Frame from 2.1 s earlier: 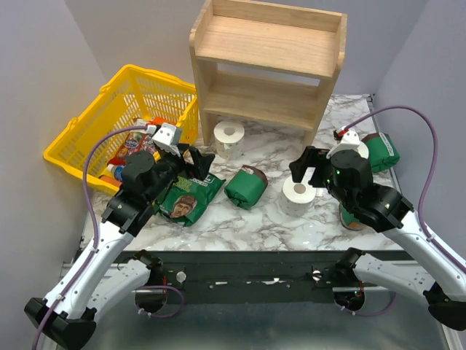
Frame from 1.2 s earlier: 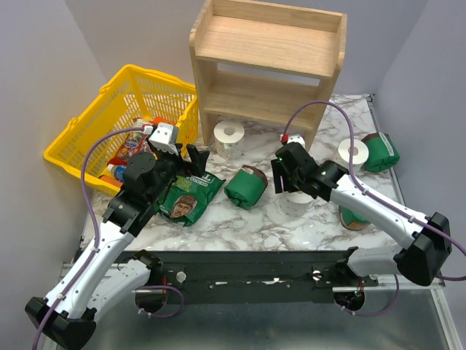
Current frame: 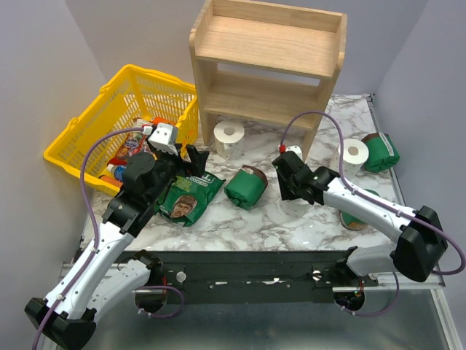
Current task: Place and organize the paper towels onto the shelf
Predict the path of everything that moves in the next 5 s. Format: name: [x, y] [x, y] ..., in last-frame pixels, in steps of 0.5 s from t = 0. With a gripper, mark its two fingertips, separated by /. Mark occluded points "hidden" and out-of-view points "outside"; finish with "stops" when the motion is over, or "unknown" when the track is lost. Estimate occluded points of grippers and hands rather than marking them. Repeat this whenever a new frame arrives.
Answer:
white dotted paper towel roll: [297, 196] [281, 158] [302, 75] [293, 59] [290, 52] [293, 48] [299, 35] [300, 23] [291, 19] [292, 20] [296, 22]
robot's right gripper: [285, 192]/[295, 190] [280, 161]/[288, 154] [293, 99]/[302, 85] [280, 74]/[287, 61] [282, 74]/[290, 61] [281, 73]/[288, 61] [283, 59]/[291, 46] [285, 38]/[299, 19] [283, 26]/[303, 7] [252, 33]/[267, 17] [243, 33]/[257, 20]

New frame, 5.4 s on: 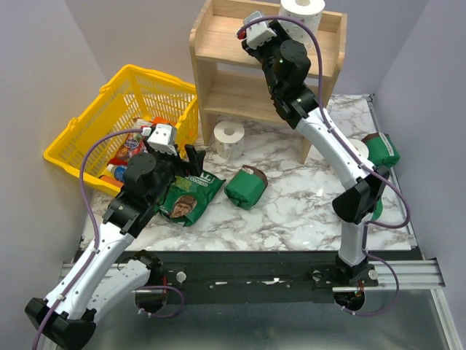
robot's right gripper: [262, 34]/[278, 23] [270, 36]/[289, 25] [273, 49]/[294, 34] [300, 80]/[323, 62] [321, 87]/[347, 74] [330, 87]/[358, 76] [340, 74]/[370, 66] [360, 78]/[388, 75] [355, 129]/[374, 133] [341, 144]/[357, 148] [338, 150]/[350, 152]

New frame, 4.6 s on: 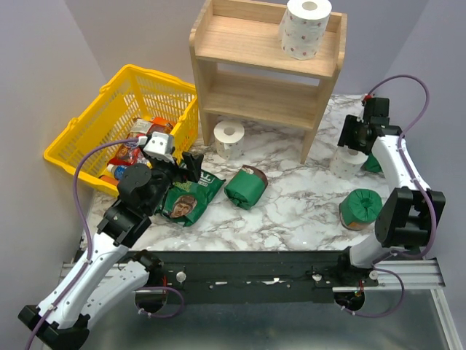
white dotted paper towel roll: [349, 158] [352, 154] [354, 133] [337, 94] [278, 72] [256, 33] [246, 30] [235, 21] [231, 24] [230, 23] [227, 20]
robot's left gripper: [175, 147]/[202, 153] [177, 147]/[204, 154] [177, 147]/[204, 154] [178, 147]/[205, 154] [179, 148]/[206, 154] [180, 147]/[207, 155] [182, 148]/[208, 156] stops
robot's right gripper: [340, 144]/[356, 149] [340, 150]/[349, 152] [347, 122]/[356, 122] [327, 108]/[336, 100] [277, 88]/[282, 77] [253, 57]/[259, 44] [240, 49]/[247, 34] [231, 34]/[245, 10] [245, 34]/[259, 18] [233, 40]/[244, 28] [230, 35]/[242, 24]

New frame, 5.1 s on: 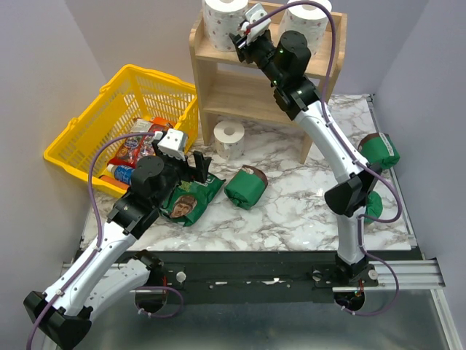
white dotted paper towel roll: [305, 28] [311, 28] [318, 29] stops
robot's left gripper: [184, 149]/[210, 157] [184, 149]/[210, 157] [185, 149]/[211, 157] [185, 149]/[210, 157] [201, 138]/[218, 148] [229, 137]/[242, 152] [229, 134]/[241, 149] [229, 133]/[239, 149] [230, 131]/[239, 147] [227, 130]/[236, 146] [226, 130]/[234, 146]
robot's right gripper: [230, 35]/[243, 24] [243, 40]/[257, 30] [275, 33]/[292, 28] [271, 41]/[287, 32] [280, 96]/[295, 83] [298, 155]/[318, 128] [303, 160]/[325, 134] [308, 158]/[331, 130] [309, 158]/[332, 130] [308, 159]/[332, 131] [305, 158]/[328, 130]

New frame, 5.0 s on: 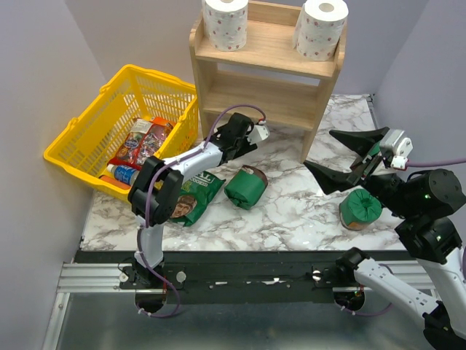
white dotted paper towel roll: [229, 140] [226, 140] [221, 141] [231, 105] [243, 64] [267, 41] [269, 37] [266, 39] [258, 104] [244, 138] hidden
robot's left gripper: [226, 130]/[234, 146] [226, 133]/[231, 143] [224, 139]/[230, 148] [235, 122]/[242, 133] [242, 71]/[251, 84] [286, 45]/[290, 57] [277, 26]/[285, 41] [276, 21]/[291, 45] [260, 18]/[283, 43] [251, 35]/[273, 58] [221, 104]/[245, 118]
robot's right gripper: [305, 158]/[328, 130] [304, 158]/[327, 130] [305, 159]/[328, 131] [307, 159]/[330, 131] [317, 157]/[343, 128] [323, 158]/[350, 129] [324, 158]/[352, 129] [324, 158]/[352, 129] [324, 161]/[351, 133] [323, 155]/[350, 132] [297, 152]/[322, 143]

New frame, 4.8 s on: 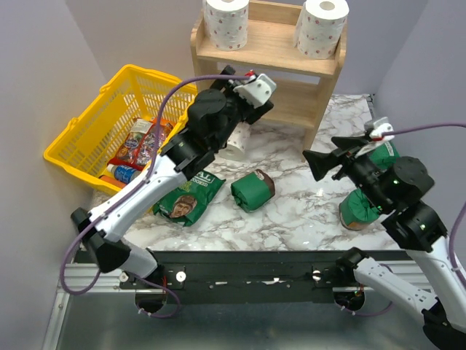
white dotted paper towel roll: [235, 140] hidden [227, 138] [234, 139] [235, 139] [234, 139] [234, 139] [234, 139] [234, 140] [230, 131] [236, 114]
robot's left gripper: [234, 71]/[258, 92] [218, 128]/[240, 133] [211, 142]/[227, 133] [220, 150]/[231, 137] [227, 151]/[237, 138] [227, 152]/[236, 140] [225, 152]/[234, 140] [227, 148]/[234, 138] [229, 146]/[233, 141] [227, 131]/[234, 128] [235, 124]/[245, 126]
robot's right gripper: [305, 149]/[331, 137] [299, 153]/[324, 143] [307, 157]/[332, 145] [311, 161]/[334, 148] [311, 163]/[335, 148] [311, 162]/[334, 147] [311, 162]/[334, 148] [309, 164]/[332, 149] [307, 163]/[330, 148] [315, 161]/[341, 145] [337, 164]/[363, 146]

